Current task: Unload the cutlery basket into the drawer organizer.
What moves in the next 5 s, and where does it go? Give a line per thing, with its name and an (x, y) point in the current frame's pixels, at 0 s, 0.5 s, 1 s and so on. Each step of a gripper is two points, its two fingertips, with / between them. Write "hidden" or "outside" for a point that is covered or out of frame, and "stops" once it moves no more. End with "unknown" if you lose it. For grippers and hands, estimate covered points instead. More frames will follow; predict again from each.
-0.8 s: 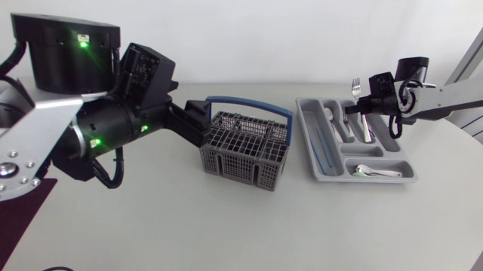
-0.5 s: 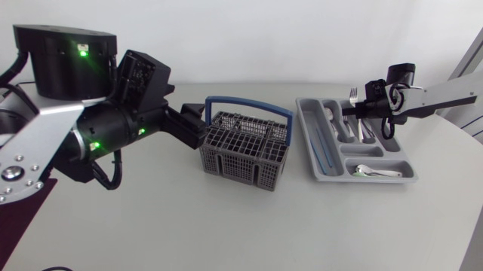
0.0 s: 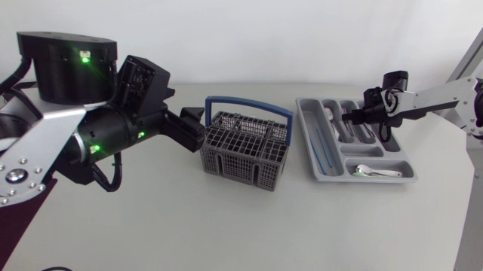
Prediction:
gray cutlery basket with blue handle: (246, 146) (246, 146) (240, 146) (235, 146) (230, 146) stops
robot's left gripper: (175, 97)/(211, 120) (178, 115)/(206, 133) (182, 134)/(206, 149) (177, 135)/(202, 152) (191, 146)/(214, 167) (172, 121)/(200, 144) (128, 118)/(162, 139) (93, 117)/(134, 137) (53, 121)/(103, 138) (32, 127)/(86, 140) (47, 147)/(95, 155)
robot's right gripper: (352, 120)/(359, 120) (333, 113)/(344, 111) (301, 129)/(312, 125) (274, 130)/(285, 125) (282, 125)/(293, 121) (298, 119)/(317, 110) (309, 121)/(340, 107) (341, 122)/(378, 108) (356, 130)/(398, 117) (371, 131)/(418, 120) (381, 148)/(429, 142)

